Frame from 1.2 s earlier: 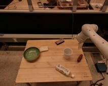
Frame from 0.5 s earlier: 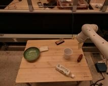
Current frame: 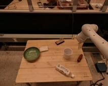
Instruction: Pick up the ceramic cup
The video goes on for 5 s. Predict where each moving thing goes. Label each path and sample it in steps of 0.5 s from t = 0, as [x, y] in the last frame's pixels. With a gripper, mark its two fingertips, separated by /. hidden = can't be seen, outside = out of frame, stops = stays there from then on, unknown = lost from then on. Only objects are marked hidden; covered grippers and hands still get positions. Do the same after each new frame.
translucent white cup: [68, 53] [68, 53] [68, 53] [68, 53] [68, 53] [68, 53] [68, 53] [67, 54] [67, 54] [66, 53] [66, 53]
robot's right gripper: [78, 48]/[72, 39] [78, 48]/[72, 39] [78, 48]/[71, 39] [79, 51]/[72, 42] [78, 55]/[70, 46] [77, 57]/[68, 48] [75, 59]/[68, 52] [72, 57]/[70, 54] [70, 56]/[68, 53] [69, 55]/[66, 53] [69, 56]/[65, 52]

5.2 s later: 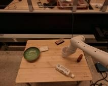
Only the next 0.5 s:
robot's right gripper: [69, 56]/[65, 52] [67, 53]/[67, 52]

